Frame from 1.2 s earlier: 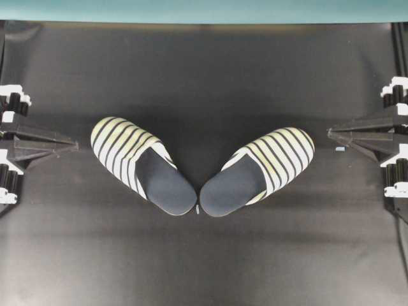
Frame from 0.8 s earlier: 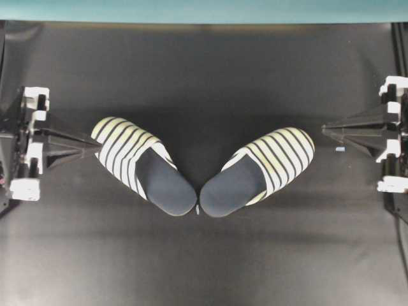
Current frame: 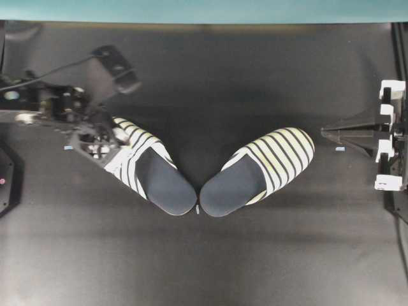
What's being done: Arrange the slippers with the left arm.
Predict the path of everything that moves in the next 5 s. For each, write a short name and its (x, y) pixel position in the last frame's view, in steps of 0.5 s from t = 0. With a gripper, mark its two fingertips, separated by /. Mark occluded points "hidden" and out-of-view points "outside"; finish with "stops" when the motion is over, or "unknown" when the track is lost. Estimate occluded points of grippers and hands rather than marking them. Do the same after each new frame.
striped slipper: (142, 164) (142, 164) (144, 163) (157, 157) (168, 155) (170, 158) (170, 161) (174, 161) (178, 161) stops
robot's left gripper: (121, 127)/(130, 139) (131, 128)/(157, 155) (126, 131)/(144, 149) (155, 122)/(157, 126) (174, 121)/(174, 125) (178, 127)/(179, 131) (178, 132)/(178, 136) (182, 129)/(183, 140) (191, 128)/(184, 167) (231, 117)/(219, 158) (268, 125)/(249, 162)

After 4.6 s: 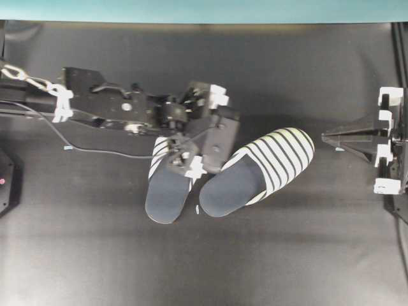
striped slipper: (259, 171) (259, 171) (261, 170) (249, 152) (238, 150) (234, 153) (231, 155) (231, 158) stops
robot's left gripper: (236, 115)/(224, 156) (274, 129)/(255, 165) (278, 156)/(274, 163) (260, 118)/(260, 123) (246, 124)/(246, 128) (232, 119)/(233, 123) (242, 134)/(243, 139) (238, 130)/(239, 134) (238, 111)/(244, 149) (222, 94)/(226, 139) (188, 91)/(191, 139)

